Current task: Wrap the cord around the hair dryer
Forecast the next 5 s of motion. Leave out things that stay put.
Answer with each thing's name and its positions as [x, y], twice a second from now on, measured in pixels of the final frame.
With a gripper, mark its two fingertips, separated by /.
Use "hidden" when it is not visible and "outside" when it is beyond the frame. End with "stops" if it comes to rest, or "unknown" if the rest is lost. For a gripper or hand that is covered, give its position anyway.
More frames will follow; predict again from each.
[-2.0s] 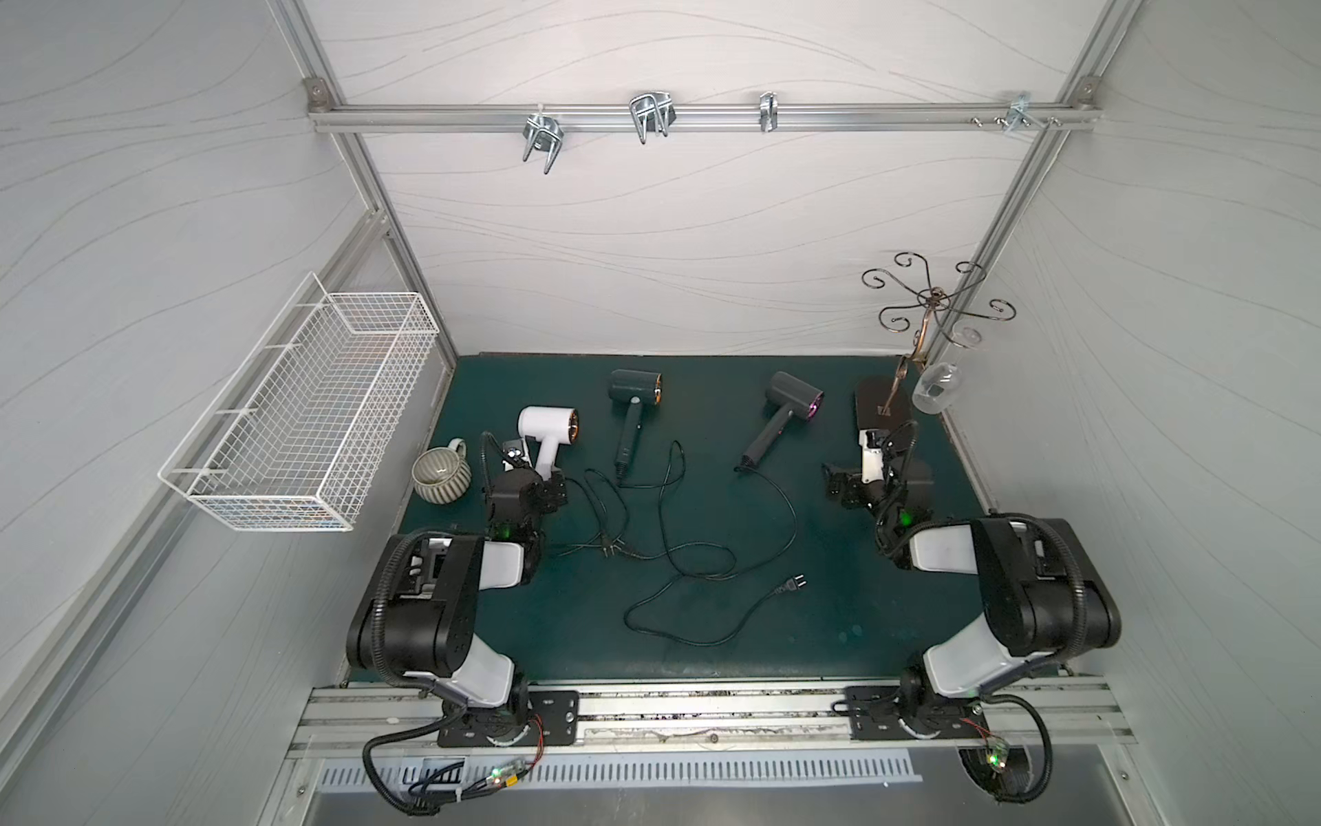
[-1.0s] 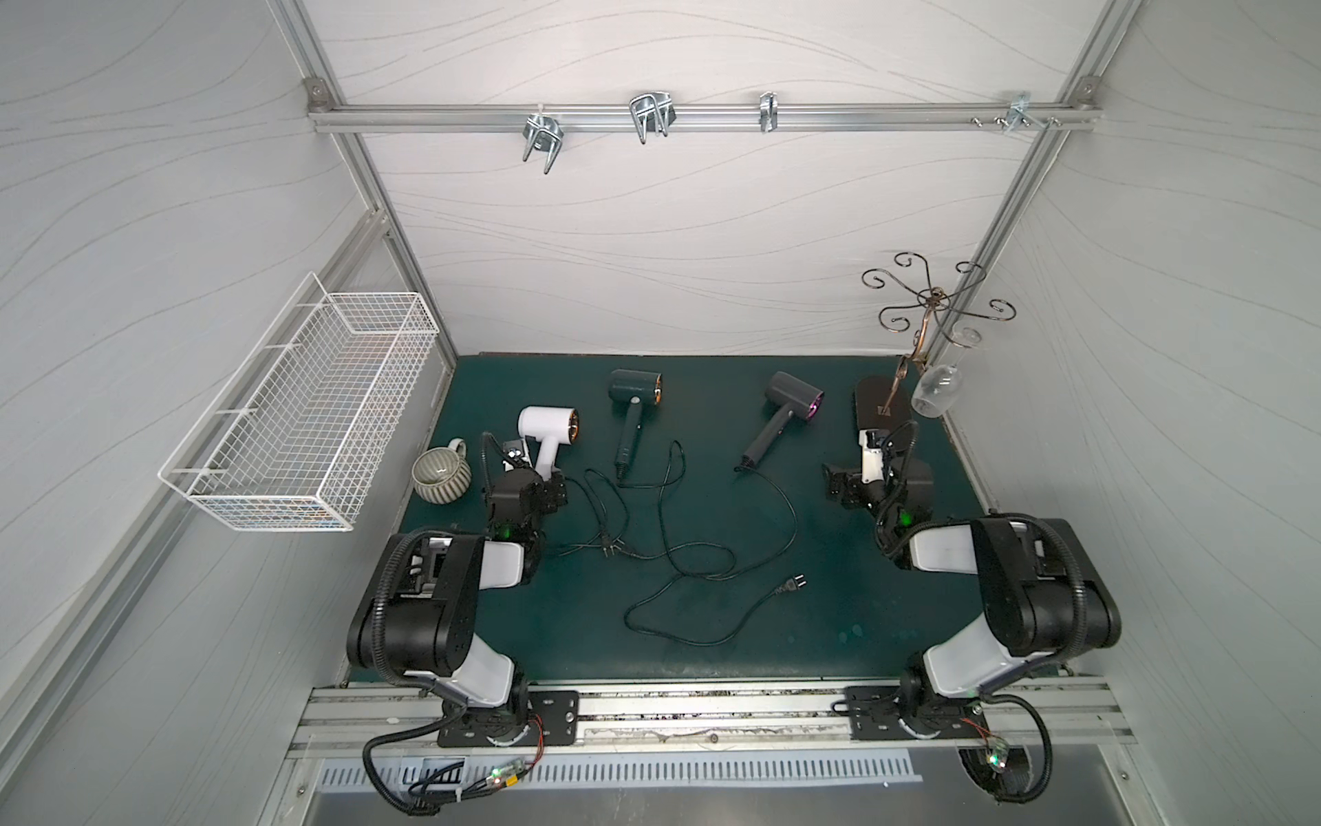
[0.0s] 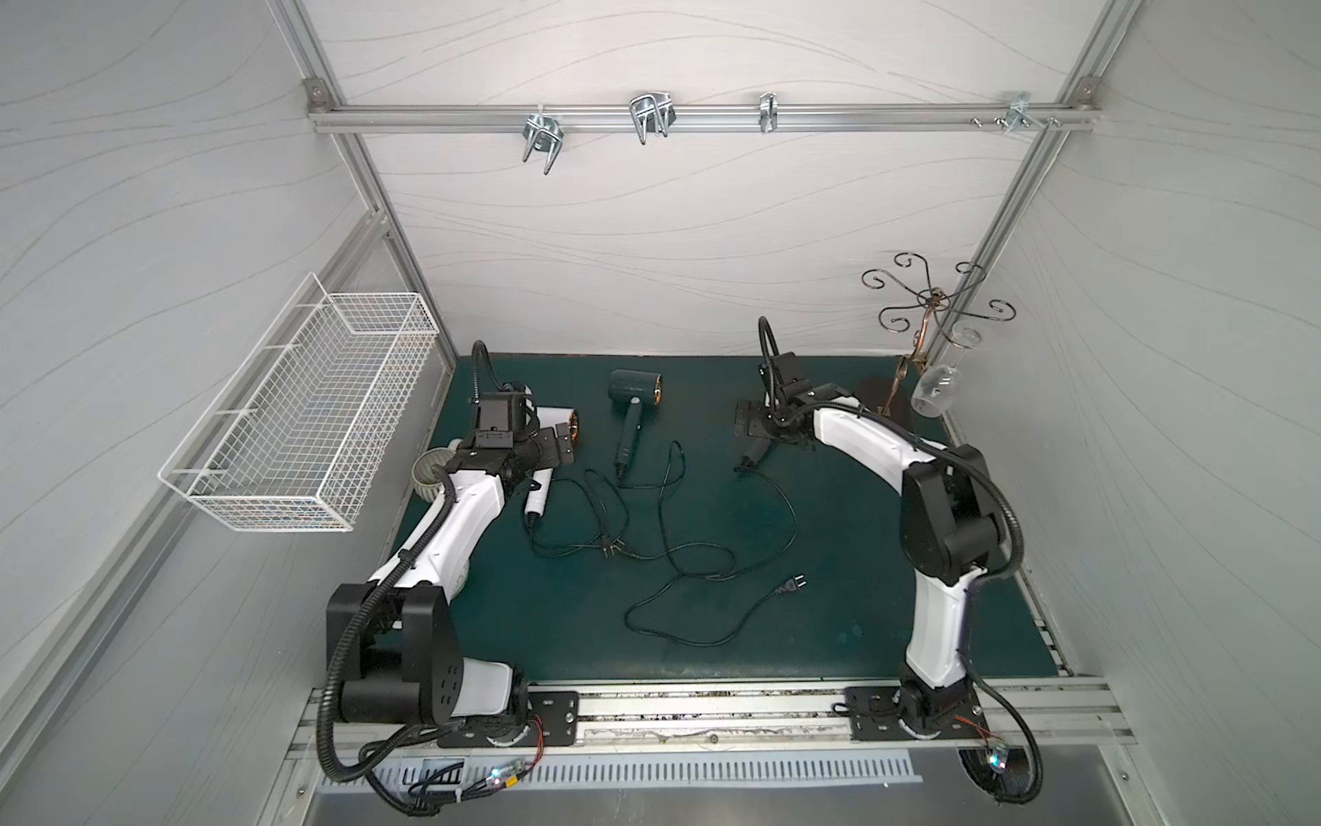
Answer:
grey hair dryer with pink ring: [784, 413] [785, 415] [788, 418] [787, 419] [781, 418] [754, 419] [729, 442] [711, 479] [693, 489] [682, 491] [675, 480]
left gripper: [572, 436]/[572, 458] [575, 438]/[575, 463] [577, 440]/[577, 464] [580, 441]/[580, 466] [585, 442]/[585, 463] [599, 435]/[598, 451] [624, 434]/[620, 445] [657, 451]/[650, 461] [674, 471]/[665, 480] stops
right gripper: [737, 432]/[739, 407] [749, 431]/[759, 416] [768, 438]/[789, 439] [772, 440]/[795, 442] [775, 443]/[796, 444] [763, 457]/[781, 449] [754, 483]/[767, 468] [748, 510]/[755, 492] [732, 513]/[736, 494] [721, 513]/[725, 494] [717, 500]/[722, 481]

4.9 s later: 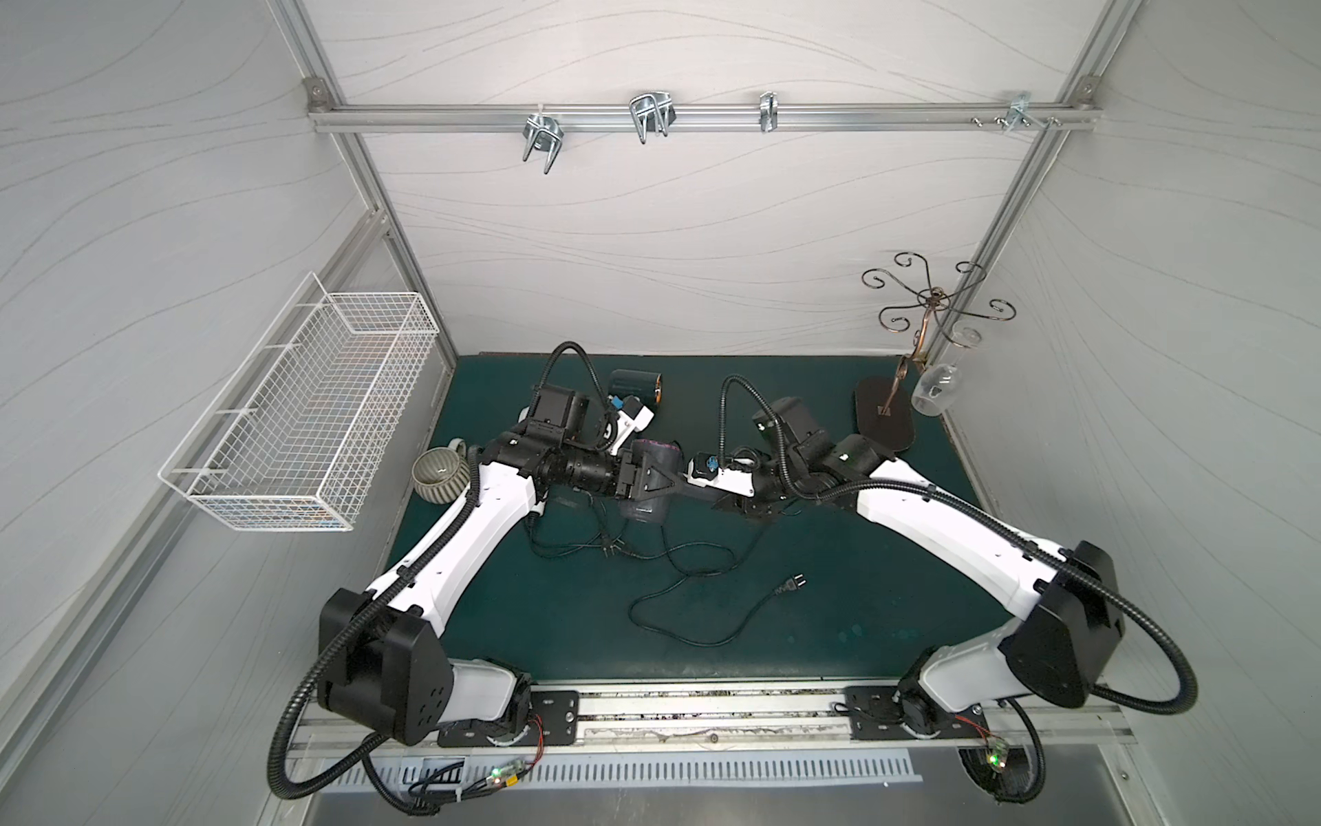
grey hair dryer with pink ring: [677, 487] [669, 450] [679, 378] [689, 322] [690, 314] [688, 314] [686, 314] [659, 314] [639, 316] [654, 323] [677, 361]
black power cord: [714, 576] [708, 566] [715, 523] [729, 481] [737, 473] [738, 473] [739, 473] [746, 459] [773, 451] [796, 453] [787, 427]
left gripper: [681, 483]/[673, 491] [669, 448]/[663, 458] [676, 379]/[670, 389] [685, 324]/[679, 337] [684, 318]/[678, 331] [682, 319]/[676, 331] [680, 320]/[674, 332] [654, 318]/[646, 329] [634, 319]/[626, 330] [645, 326]/[639, 337] [665, 362]/[658, 372]
right gripper: [714, 508]/[718, 489] [731, 469]/[737, 446] [781, 486]/[778, 467] [784, 489]/[782, 475] [759, 489]/[757, 476] [748, 489]/[746, 477] [737, 489]/[735, 479] [750, 457]/[749, 449] [782, 434]/[782, 426] [798, 440]/[798, 432] [794, 411]/[795, 403]

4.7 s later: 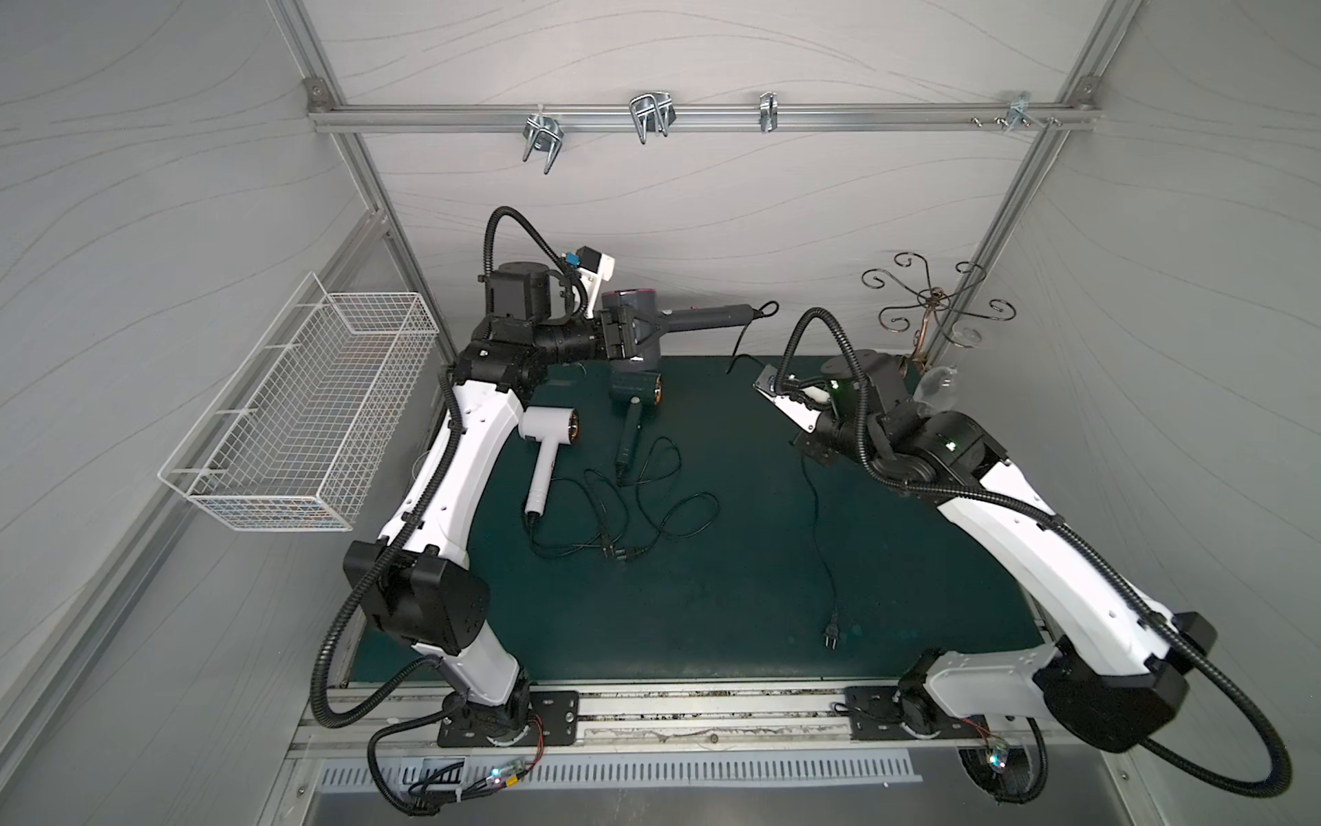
grey hair dryer with pink ring: [665, 326] [685, 384] [709, 429] [734, 449] [747, 446] [742, 413] [714, 368] [689, 348] [670, 356] [672, 368] [675, 377]
black power cord: [799, 452] [779, 411] [765, 385] [763, 386] [774, 396] [782, 403] [763, 400] [744, 396] [729, 407] [741, 414] [747, 416]
left gripper: [654, 328]/[648, 341] [672, 384]/[665, 394] [695, 427]/[686, 434] [717, 447]/[707, 452] [728, 446]/[716, 450] [724, 416]/[712, 421] [699, 374]/[691, 380] [681, 354]/[674, 361] [663, 361]/[657, 369] [664, 373]/[658, 381] [666, 381]/[660, 389]
right gripper: [797, 444]/[797, 436] [793, 388]/[794, 382] [781, 346]/[783, 340] [763, 332]/[765, 325] [763, 338]/[765, 332] [772, 367]/[772, 361] [774, 410]/[774, 403] [750, 431]/[750, 424] [737, 423]/[737, 417] [745, 391]/[745, 385] [753, 372]/[753, 366]

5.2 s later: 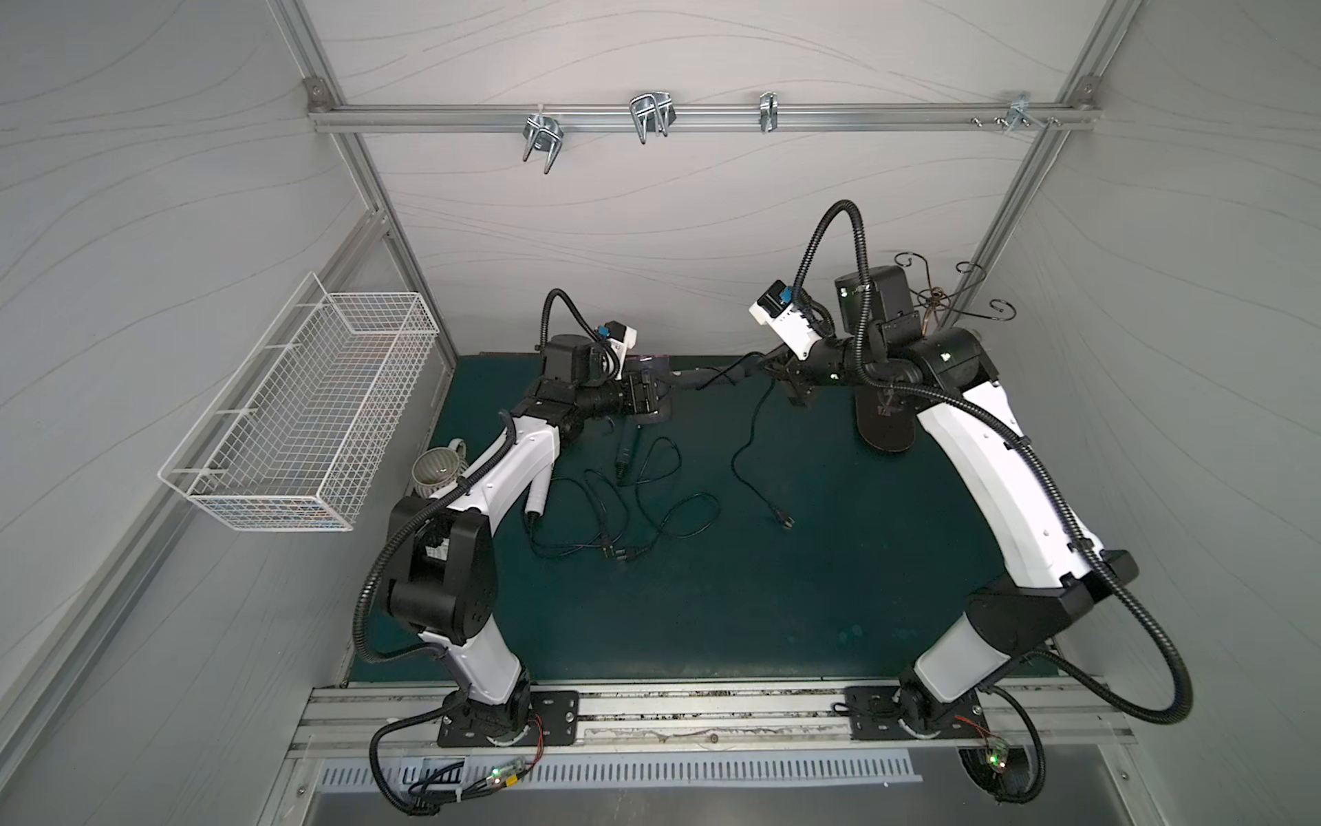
grey hair dryer with pink ring: [679, 384] [697, 420] [718, 443] [721, 410] [722, 379] [712, 351] [704, 332] [704, 328] [694, 324] [668, 313] [646, 314]
black power cord: [751, 417] [756, 416] [761, 418] [756, 420] [752, 425] [743, 405] [736, 386] [734, 384] [726, 384] [709, 385] [696, 392]
left gripper: [669, 388]/[663, 396] [687, 424]/[679, 430] [706, 445]/[698, 449] [709, 412]/[701, 416] [710, 383]/[702, 387] [700, 357]/[691, 362] [691, 338]/[683, 345] [691, 335]/[683, 343] [682, 330]/[674, 338] [660, 317]/[652, 326] [638, 318]/[632, 326]
right gripper: [760, 368]/[760, 361] [752, 347]/[753, 341] [747, 343]/[748, 337] [754, 358]/[754, 351] [752, 382]/[752, 376] [738, 413]/[738, 406] [722, 427]/[722, 419] [707, 444]/[707, 436] [705, 462]/[705, 454] [718, 472]/[718, 465] [733, 475]/[733, 469]

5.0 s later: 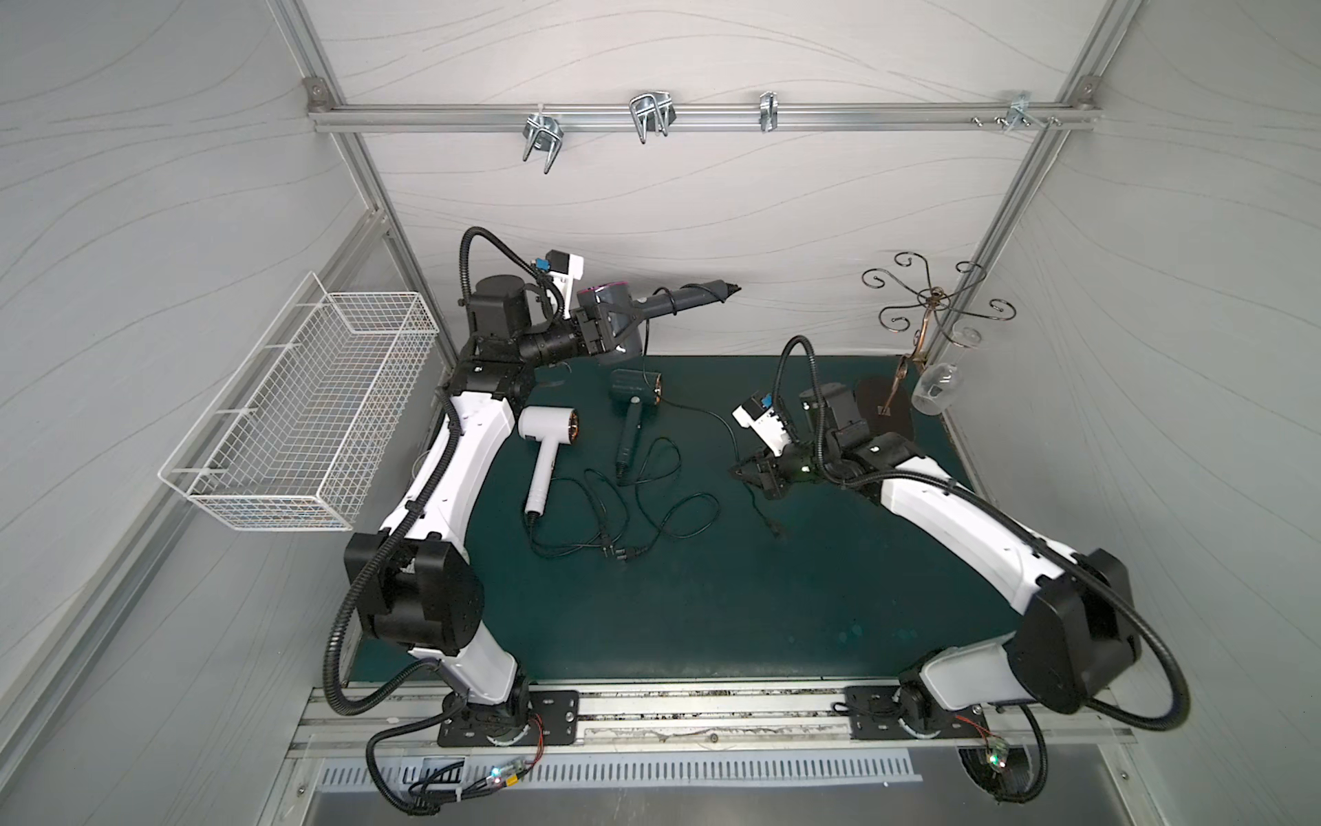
grey hair dryer with pink ring: [646, 314] [664, 374] [696, 430] [738, 463] [751, 445] [726, 385] [703, 340] [688, 335] [685, 363] [694, 396] [711, 428]
black power cord: [696, 392] [735, 390] [761, 395] [780, 414] [795, 415] [786, 389] [769, 373] [745, 381] [741, 397] [756, 404] [767, 412]
left gripper: [638, 318]/[632, 326] [658, 377]/[651, 384] [688, 430]/[680, 435] [726, 462]/[715, 464] [736, 444]/[724, 446] [712, 389]/[702, 393] [693, 344]/[685, 352] [682, 337]/[676, 347] [677, 363]/[671, 373] [684, 397]/[677, 404] [701, 429]/[693, 434]
right gripper: [733, 475]/[733, 469] [757, 405]/[757, 398] [767, 352]/[768, 346] [764, 337]/[766, 331] [767, 356]/[767, 350] [770, 394]/[770, 388] [760, 427]/[760, 421] [733, 444]/[733, 438] [732, 433]/[732, 427] [750, 399]/[750, 392] [751, 368]/[751, 361]

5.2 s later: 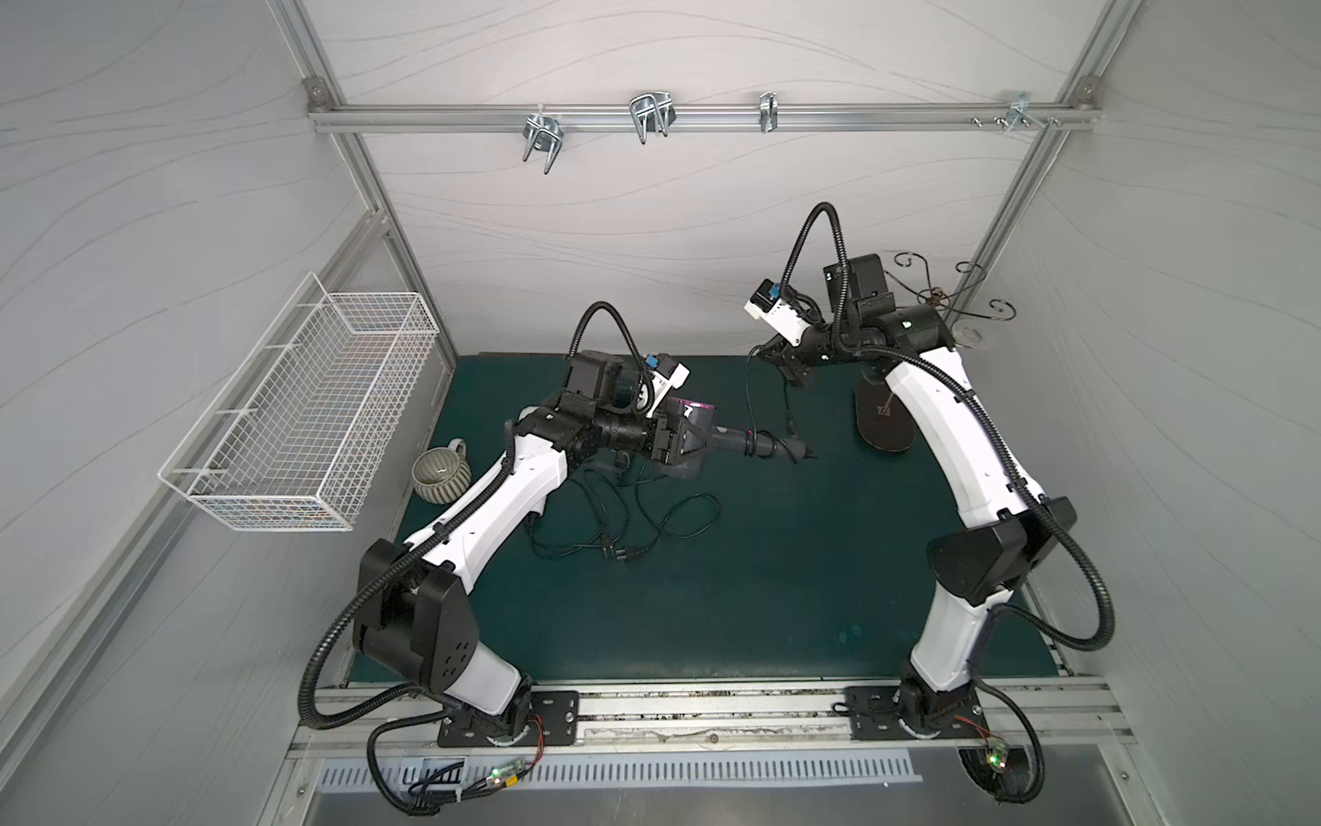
grey hair dryer with pink ring: [718, 440] [730, 426] [729, 395] [729, 379] [729, 367] [729, 355] [727, 350] [727, 347] [727, 347] [713, 339] [696, 328]
black power cord: [772, 415] [769, 415] [765, 407] [765, 395] [766, 384] [768, 372] [768, 366] [768, 363] [766, 362] [760, 356] [751, 351]
left gripper: [708, 442]/[700, 446] [720, 430]/[710, 434] [717, 396]/[707, 402] [713, 378]/[704, 385] [710, 366]/[701, 372] [707, 354]/[698, 360] [704, 349]/[696, 356] [704, 347]/[696, 353] [704, 345]/[696, 353] [694, 337]/[686, 345] [681, 324]/[673, 335]
right gripper: [751, 355]/[751, 349] [746, 376]/[746, 370] [742, 406]/[742, 400] [739, 418]/[739, 412] [737, 424]/[737, 418] [735, 430]/[735, 424] [735, 430]/[735, 424] [735, 427]/[735, 421] [733, 424]/[733, 418] [733, 436]/[733, 430] [737, 458]/[737, 452]

